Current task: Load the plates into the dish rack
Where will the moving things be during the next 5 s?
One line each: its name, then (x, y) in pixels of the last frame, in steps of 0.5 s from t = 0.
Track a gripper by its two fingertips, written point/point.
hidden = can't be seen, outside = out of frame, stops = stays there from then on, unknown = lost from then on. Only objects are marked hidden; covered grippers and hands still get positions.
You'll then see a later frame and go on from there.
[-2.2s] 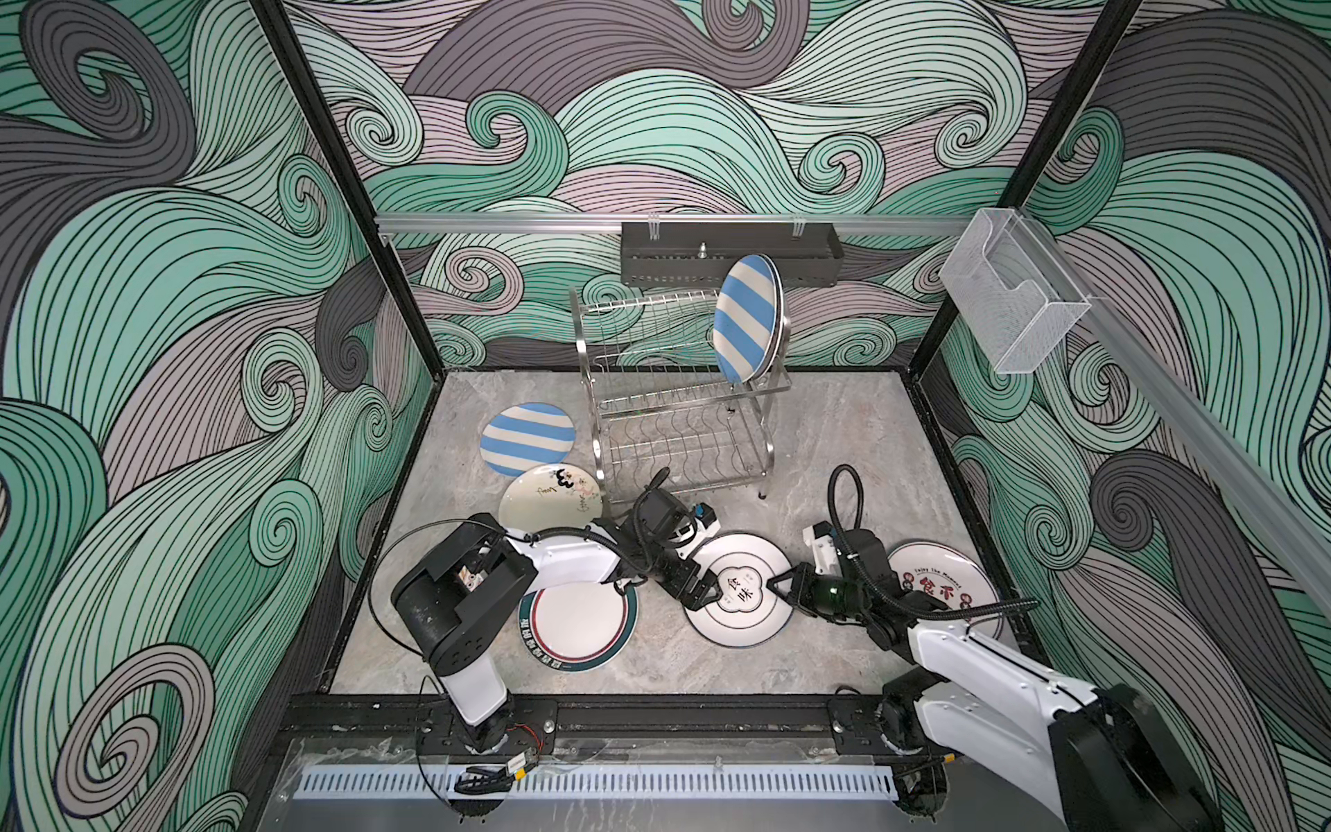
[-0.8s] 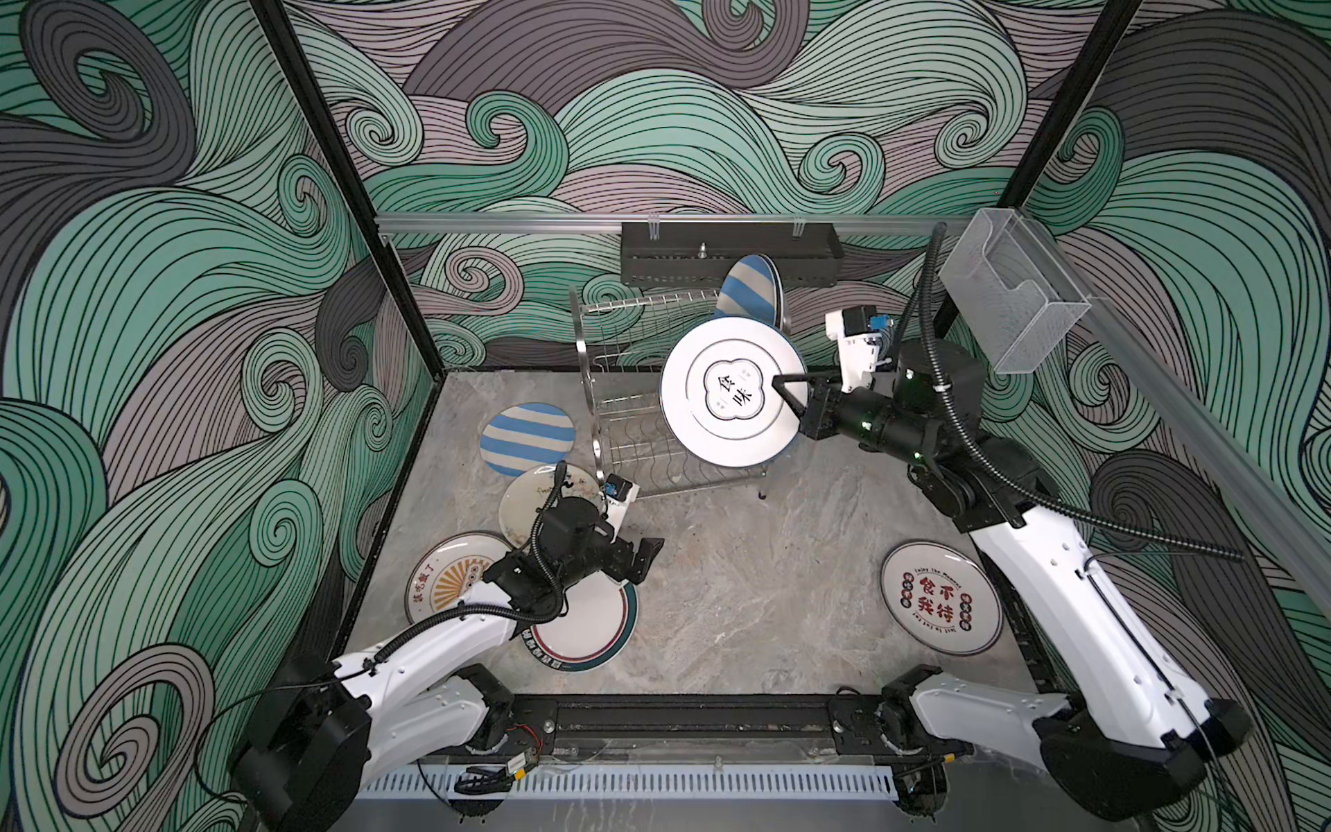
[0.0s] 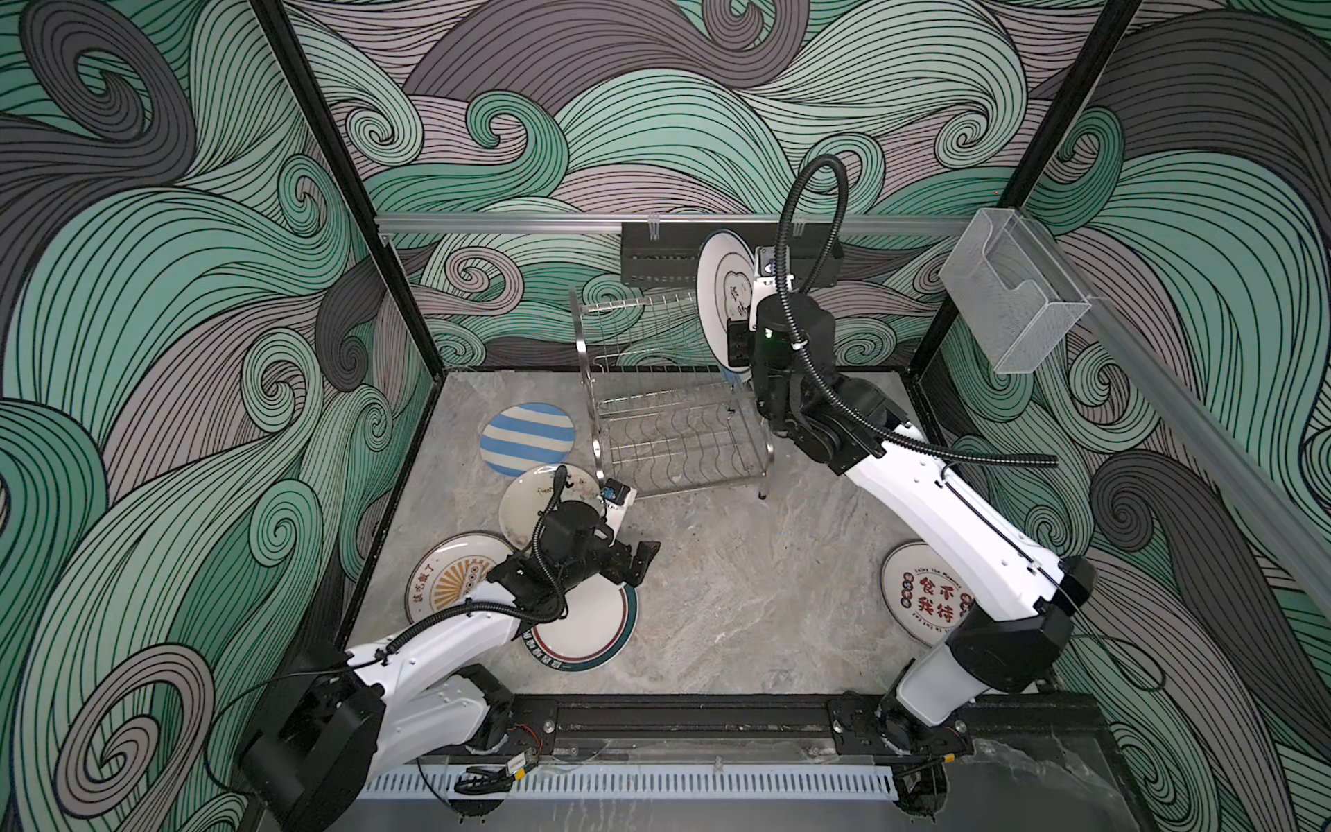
robot's right gripper: (759, 299)/(764, 298) (748, 292)/(752, 291) (741, 294)/(746, 294) (743, 297)/(747, 297) (745, 298)/(749, 298) (746, 292)/(750, 292) (745, 286)/(750, 286) (745, 294)/(749, 294) (741, 306)/(745, 306) (736, 305)/(750, 305) (732, 298)/(764, 294)

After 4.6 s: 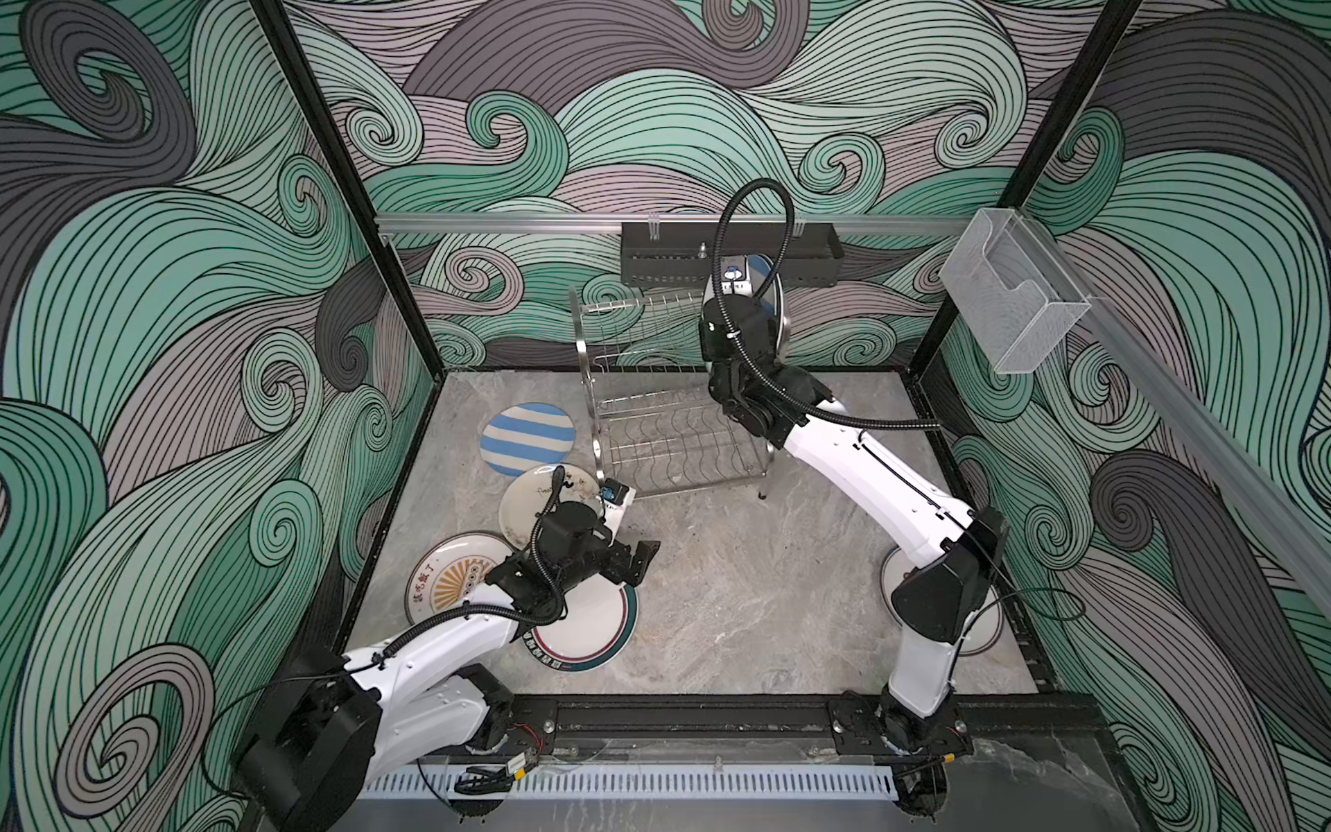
white plate with red characters: (940, 597) (940, 597) (940, 597) (940, 597) (940, 597) (940, 597) (933, 596) (901, 586) (868, 581) (828, 574) (797, 571)
robot's right gripper: (734, 305)/(752, 303) (742, 299)/(778, 293) (790, 387)/(839, 375) (819, 519)/(867, 521) (849, 546)/(897, 566) (854, 558)/(898, 587) (845, 562)/(889, 590) (815, 549)/(851, 573) (785, 554)/(813, 574) (745, 570)/(772, 584) (720, 574)/(746, 585)

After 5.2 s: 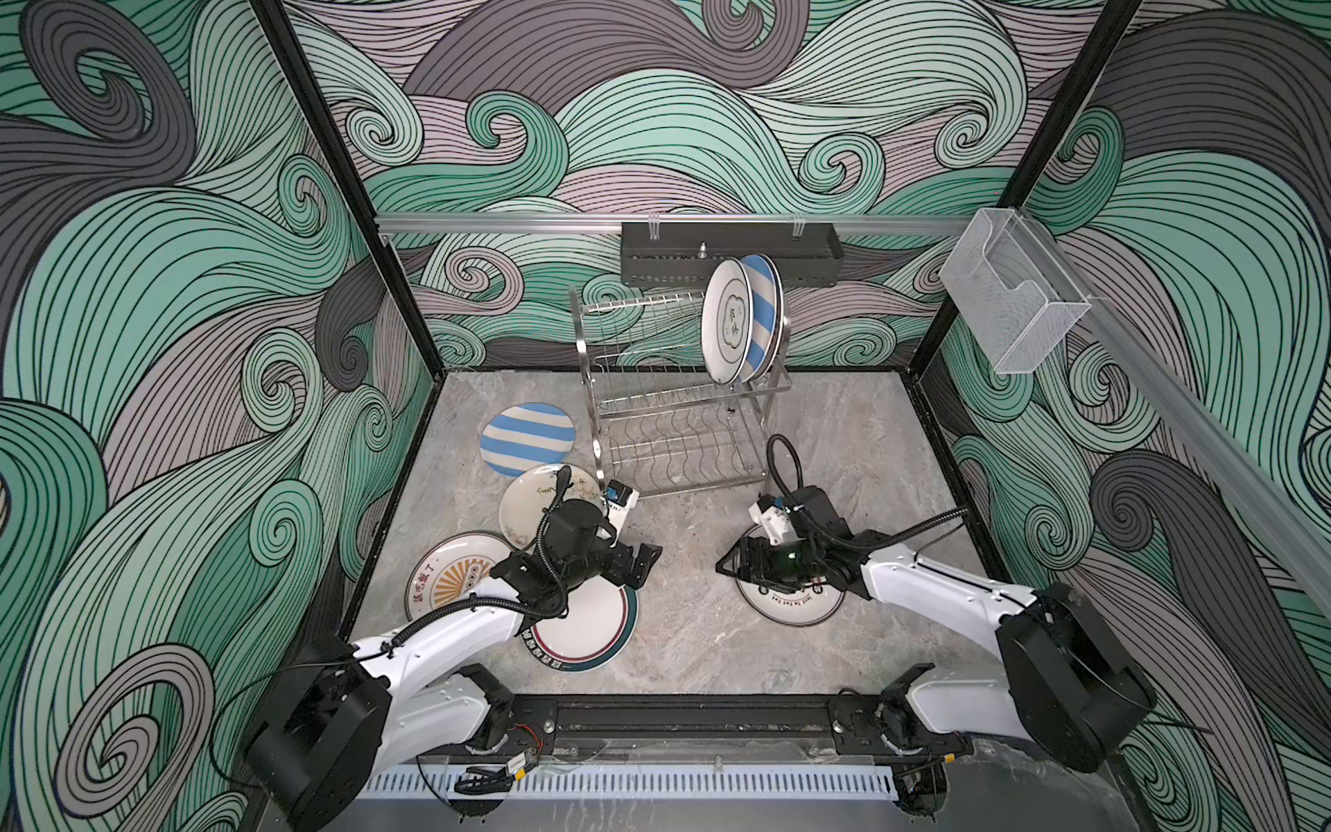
white plate with red characters: (790, 572) (788, 572) (788, 572) (787, 571) (786, 570) (784, 568) (782, 568) (787, 561) (795, 551) (800, 512) (780, 436)
robot's left gripper: (620, 525)/(660, 549) (631, 527)/(669, 551) (661, 550)/(697, 578) (695, 548)/(731, 577) (717, 554)/(753, 584) (728, 561)/(763, 591) (730, 566)/(764, 597) (733, 566)/(767, 597) (734, 564)/(768, 595) (680, 529)/(715, 555) (587, 496)/(633, 506)
robot's right gripper: (718, 568)/(746, 576) (810, 547)/(850, 562) (810, 565)/(845, 582) (801, 568)/(833, 587) (801, 565)/(830, 583) (800, 564)/(827, 581) (803, 571)/(819, 584) (808, 561)/(814, 566) (820, 562)/(822, 564) (836, 516)/(839, 517) (811, 435)/(813, 435)

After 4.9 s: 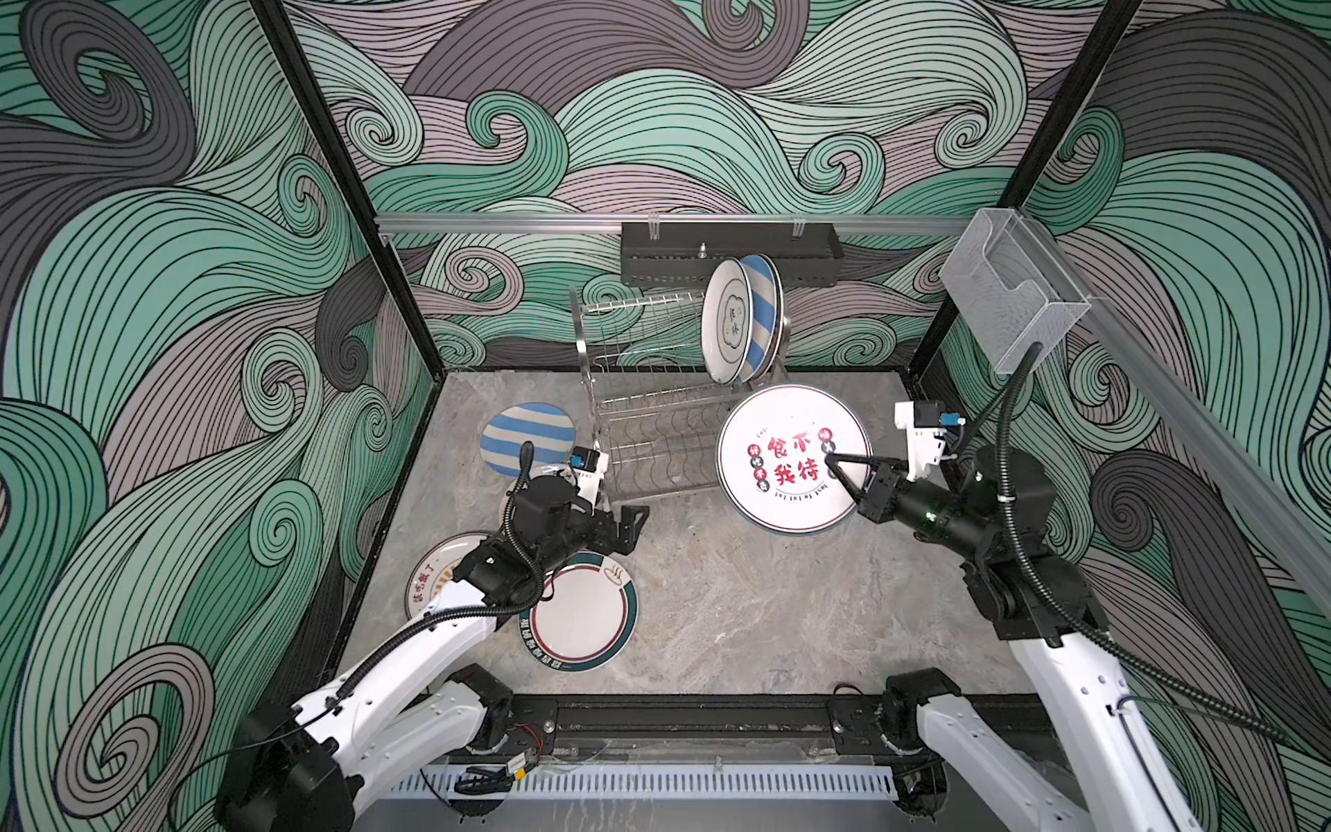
white plate with red characters: (794, 458) (721, 348) (695, 302) (698, 306) (699, 314) (701, 319) (704, 320) stops
robot's left gripper: (601, 496)/(645, 510) (585, 499)/(629, 508) (602, 498)/(643, 514) (606, 501)/(646, 519) (607, 500)/(647, 519) (606, 500)/(647, 519) (606, 499)/(647, 518) (605, 500)/(646, 519) (603, 503)/(644, 521) (589, 513)/(633, 522) (538, 548)/(588, 539)
robot's right gripper: (825, 455)/(828, 455) (749, 344)/(754, 343) (728, 298)/(733, 297) (726, 307)/(731, 306) (724, 308)/(729, 307) (724, 316)/(729, 316) (716, 317)/(732, 316) (706, 302)/(738, 298) (719, 318)/(766, 305) (752, 462)/(803, 437) (730, 539)/(773, 513)

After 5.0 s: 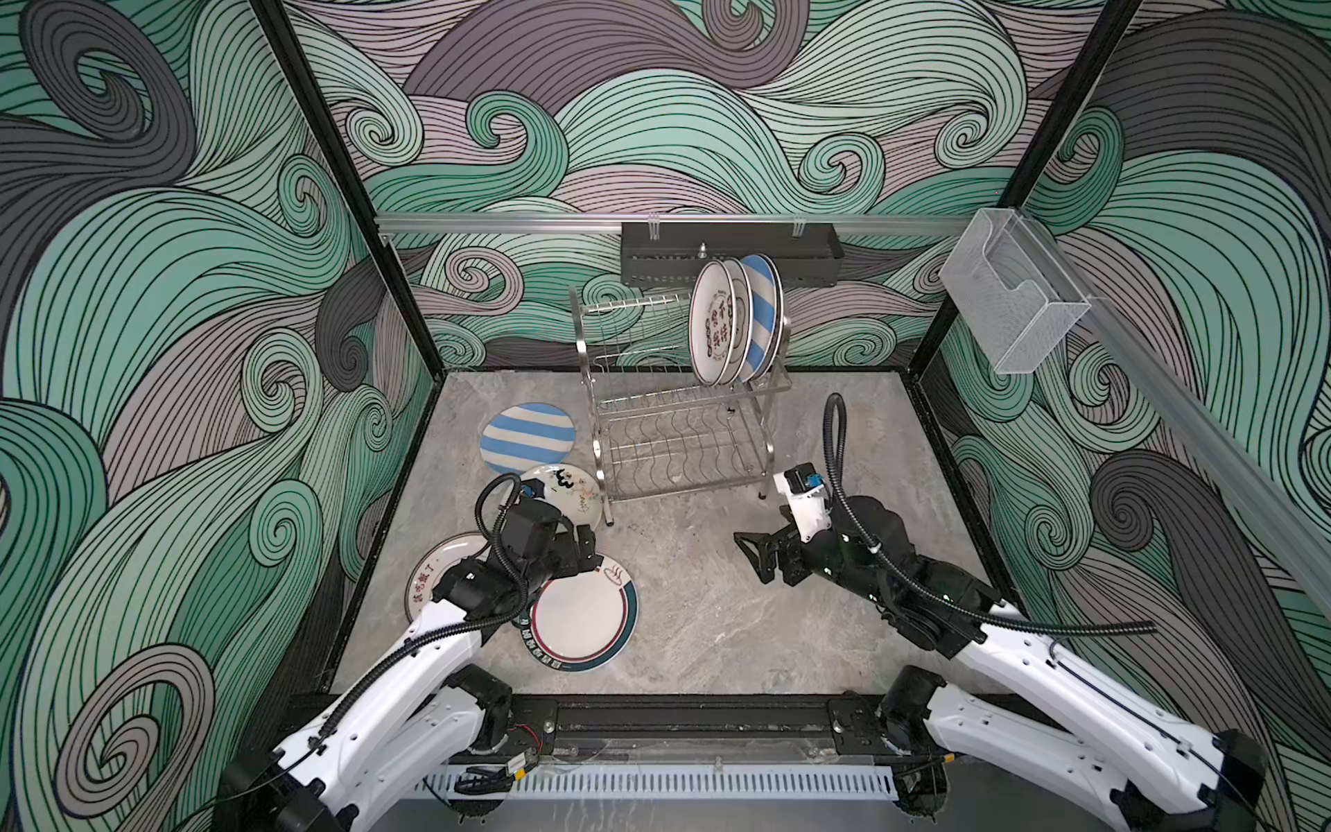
plate with green and red rim: (578, 612) (578, 612) (578, 612) (579, 612) (582, 612) (582, 612) (583, 611) (589, 608) (622, 600) stops
robot's left gripper: (541, 545)/(591, 537) (511, 587)/(563, 569) (506, 600)/(556, 580) (518, 594)/(567, 577) (536, 589)/(582, 573) (543, 588)/(589, 573) (546, 589)/(590, 575) (545, 586)/(590, 574) (546, 587)/(592, 575) (573, 584)/(615, 574) (584, 583)/(624, 575)
robot's right gripper: (734, 538)/(777, 512) (702, 596)/(733, 578) (685, 601)/(711, 582) (661, 613)/(687, 598) (634, 607)/(660, 597) (621, 602)/(645, 595) (619, 597)/(636, 594) (630, 591)/(632, 591) (670, 581)/(671, 581) (672, 581)/(674, 581) (673, 588)/(680, 589)

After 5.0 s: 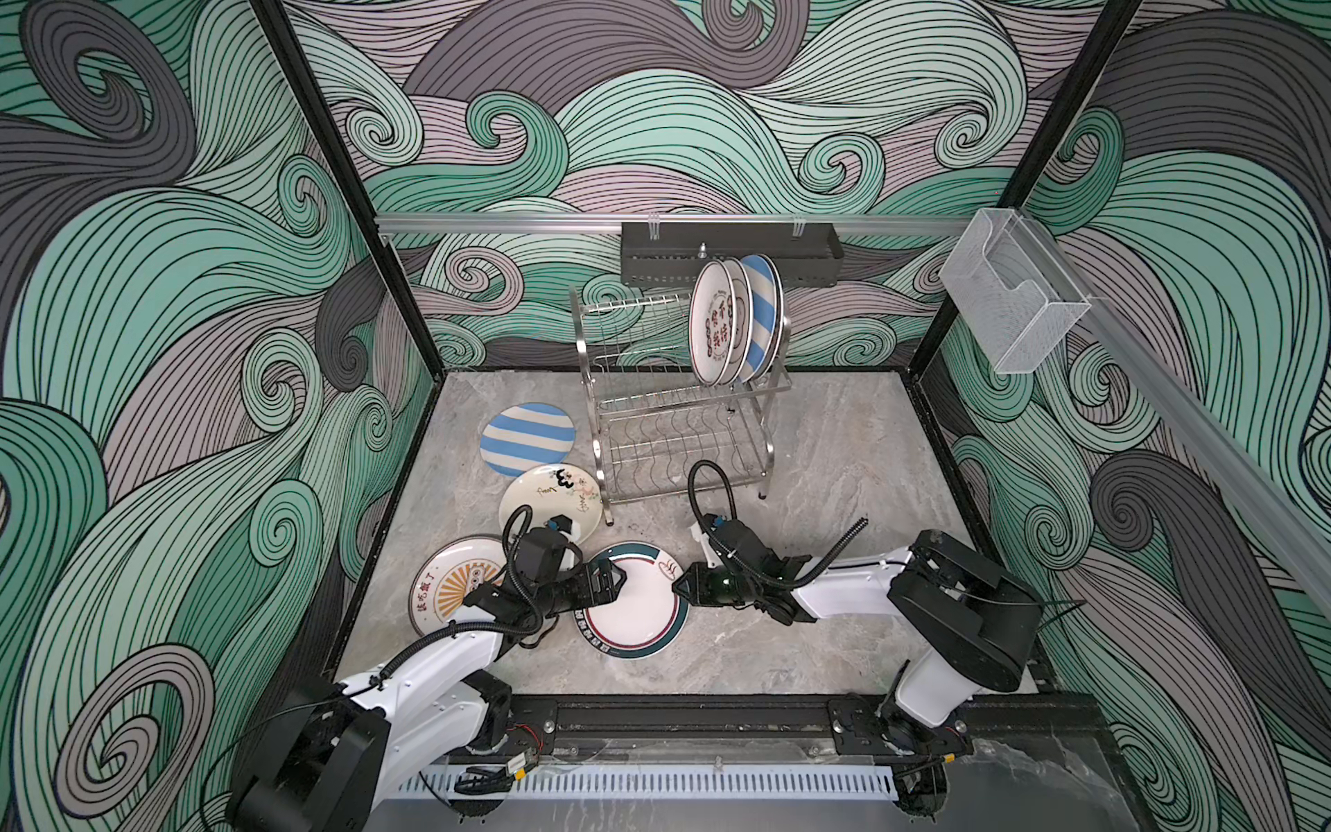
plate with green and red rim: (632, 599) (638, 598) (656, 560) (683, 499) (691, 416) (698, 340) (698, 308) (693, 306) (688, 304) (689, 315) (690, 321)
robot's left gripper: (584, 582)/(625, 575) (587, 581)/(627, 575) (573, 567)/(615, 560) (535, 569)/(583, 558) (543, 562)/(589, 556) (549, 551)/(595, 552) stops
robot's right gripper: (673, 588)/(680, 589) (682, 573)/(685, 573) (710, 565)/(712, 565) (753, 493)/(755, 493) (754, 397)/(756, 396) (746, 302)/(748, 301) (736, 290)/(739, 289) (726, 282)/(729, 282) (725, 290)/(728, 290) (727, 298)/(729, 298) (724, 308)/(726, 308)

